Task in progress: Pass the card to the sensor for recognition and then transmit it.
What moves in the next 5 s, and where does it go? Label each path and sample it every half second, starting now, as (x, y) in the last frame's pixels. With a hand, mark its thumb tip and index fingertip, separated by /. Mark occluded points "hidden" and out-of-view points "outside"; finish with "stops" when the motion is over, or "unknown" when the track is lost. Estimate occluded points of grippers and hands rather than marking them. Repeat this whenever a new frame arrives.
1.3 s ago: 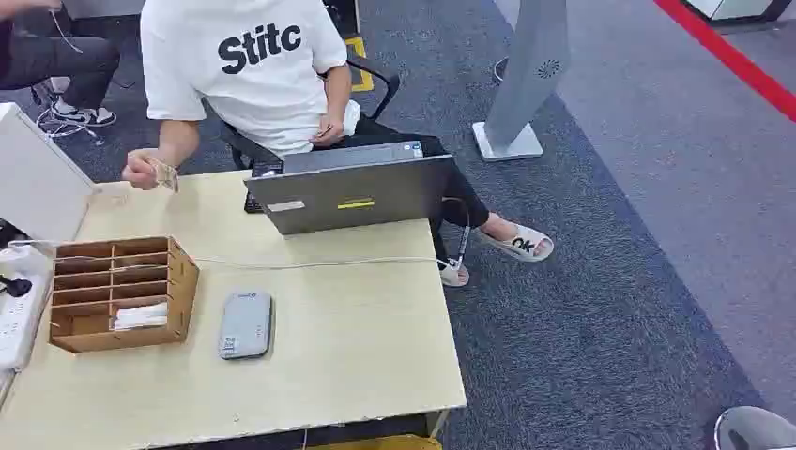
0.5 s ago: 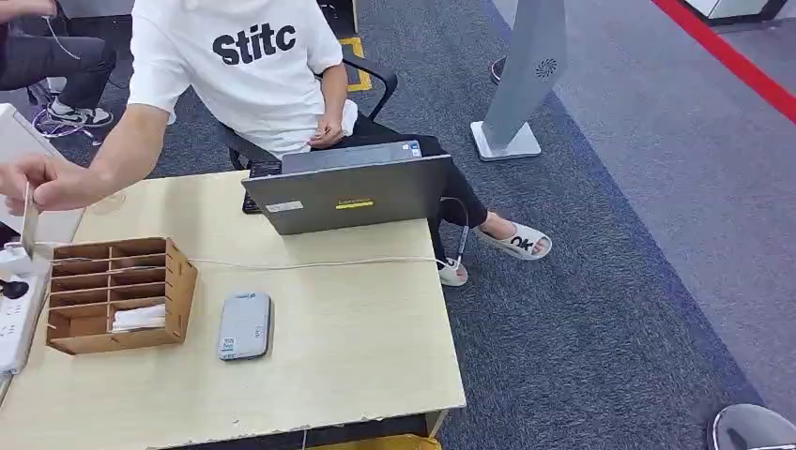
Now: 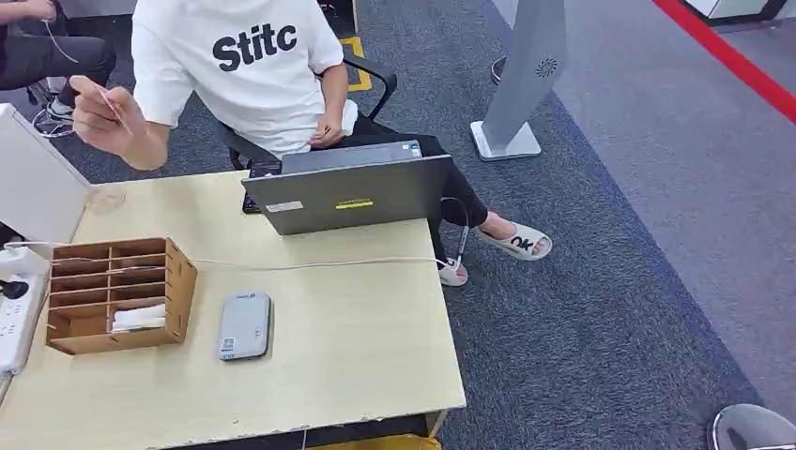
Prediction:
printed beige card: (114, 109) (114, 150) (114, 191) (113, 231) (118, 232) (123, 233) (159, 244) (187, 260) (205, 277) (208, 294) (211, 312)
robot hand: outside outside outside (119, 242)/(30, 181) (117, 241)/(59, 201) (115, 239)/(89, 220) (149, 247)/(137, 232) (180, 264)/(171, 249) (200, 281)/(193, 265) (202, 296)/(197, 280) (204, 311)/(201, 296)
human hand on the left: (109, 94)/(73, 81) (116, 134)/(89, 123) (123, 173)/(104, 166) (129, 213)/(119, 209) (169, 197)/(161, 200) (210, 181)/(202, 192) (235, 179)/(229, 189) (227, 178)/(221, 191) (222, 178)/(216, 191) stops

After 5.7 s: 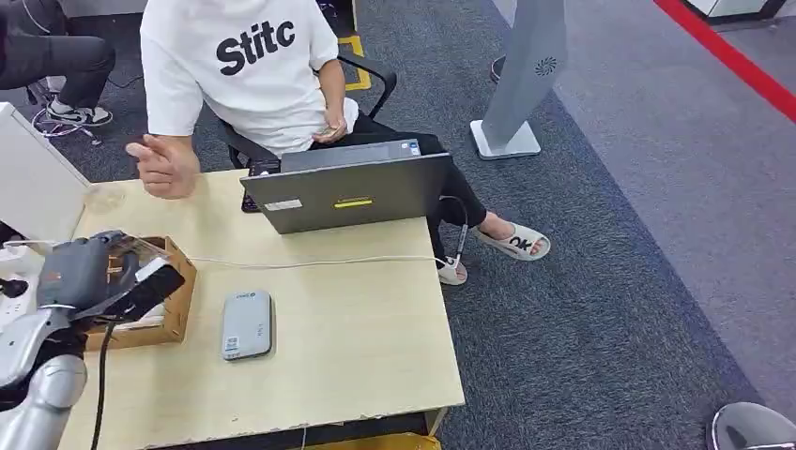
printed beige card: (139, 246) (107, 227) (127, 201) (148, 176) (201, 218) stops
robot hand: (131, 252)/(127, 237) (94, 231)/(82, 215) (99, 246)/(79, 203) (104, 262)/(76, 190) (128, 273)/(101, 199) (179, 292)/(173, 214) (197, 298)/(197, 219) (207, 315)/(215, 236) (176, 359)/(202, 296) (137, 404)/(168, 316) (157, 364)/(171, 286)
human hand on the left: (147, 137)/(128, 148) (80, 201)/(67, 214) (107, 187)/(106, 200) (134, 173)/(144, 186) (211, 209)/(210, 225) (218, 214)/(214, 231) stops
human hand on the right: (326, 129)/(315, 138) (326, 131)/(315, 139) (326, 131)/(314, 139) (326, 132)/(314, 139) (241, 30)/(225, 34) (230, 8)/(210, 10) (230, 5)/(209, 4) (235, 9)/(217, 4) (242, 7)/(226, 2) (233, 7)/(213, 4) (240, 6)/(223, 2)

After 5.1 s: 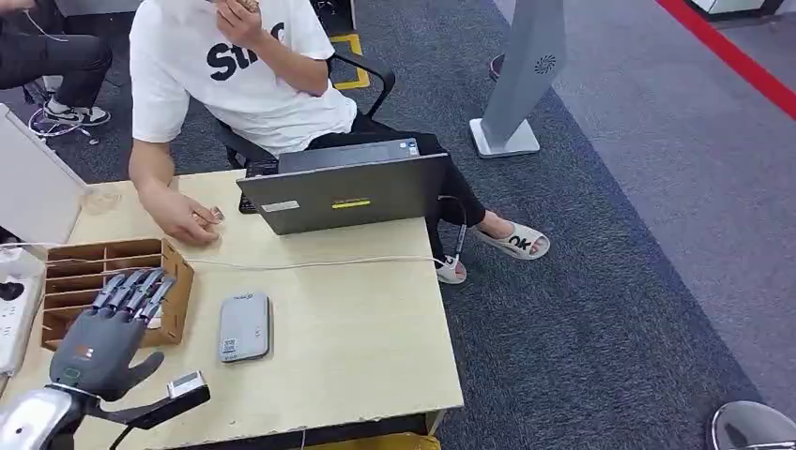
robot hand: (160, 356)/(172, 280) (140, 371)/(150, 293) (119, 386)/(128, 307) (106, 392)/(115, 313) (108, 372)/(113, 295) (121, 352)/(122, 277) (136, 356)/(136, 288) (149, 349)/(151, 304) (143, 333)/(148, 318) (140, 332)/(148, 322) (143, 319)/(151, 310)
human hand on the left: (216, 220)/(215, 236) (217, 221)/(215, 237) (217, 222)/(214, 238) (217, 223)/(214, 239) (216, 223)/(214, 239) (216, 224)/(214, 239) (183, 228)/(170, 244) (130, 239)/(108, 254) (126, 247)/(114, 256) stops

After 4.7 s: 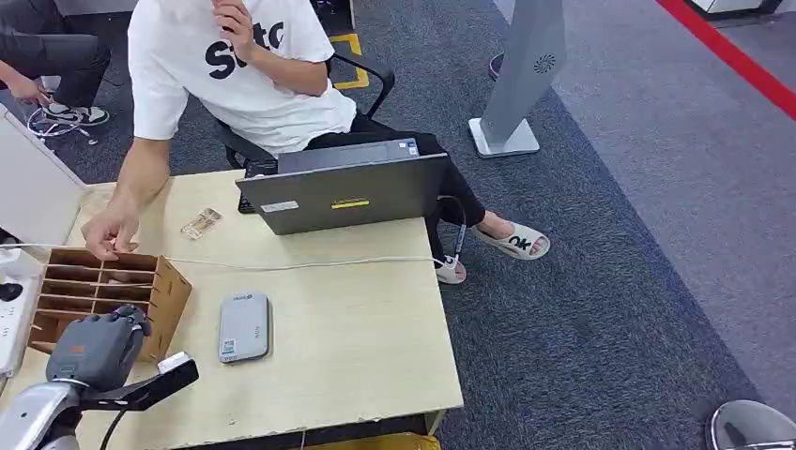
wooden desk organizer: (109, 303) (113, 298) (128, 290) (134, 285) (134, 286) (134, 286) (134, 286) (134, 286) (131, 287) (127, 289) (124, 291)
robot hand: (138, 331)/(147, 322) (147, 312)/(154, 302) (161, 308)/(164, 273) (179, 342)/(171, 269) (154, 381)/(148, 298) (128, 388)/(121, 307) (110, 362)/(97, 281) (108, 344)/(92, 265) (121, 340)/(103, 263) (125, 336)/(112, 273) (123, 329)/(117, 287)
human hand on the left: (123, 247)/(112, 257) (124, 241)/(112, 252) (133, 233)/(126, 244) (140, 229)/(133, 240) (134, 224)/(133, 241) (86, 267)/(96, 296) (125, 240)/(119, 263) (149, 228)/(136, 245) (150, 228)/(136, 241) (146, 230)/(132, 242) (143, 232)/(129, 244)
human hand on the right: (233, 5)/(215, 4) (233, 5)/(216, 4) (232, 5)/(216, 4) (237, 99)/(228, 109) (243, 130)/(234, 144) (240, 140)/(231, 154) stops

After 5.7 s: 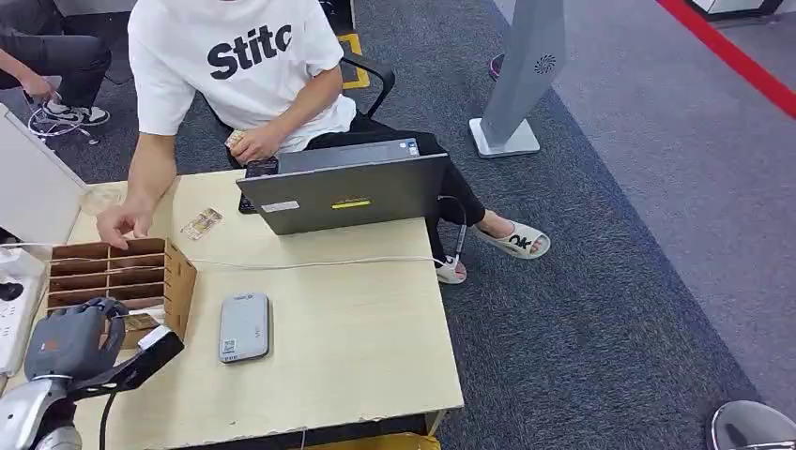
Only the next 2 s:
glossy beige card: (137, 318) (137, 318) (121, 313) (79, 279) (37, 244)
robot hand: (119, 319)/(123, 307) (118, 322)/(122, 310) (105, 310)/(109, 297) (63, 282)/(64, 267) (21, 255)/(18, 236)
human hand on the left: (141, 235)/(126, 246) (141, 235)/(126, 247) (141, 235)/(126, 247) (95, 223)/(75, 233) (50, 211)/(25, 219)

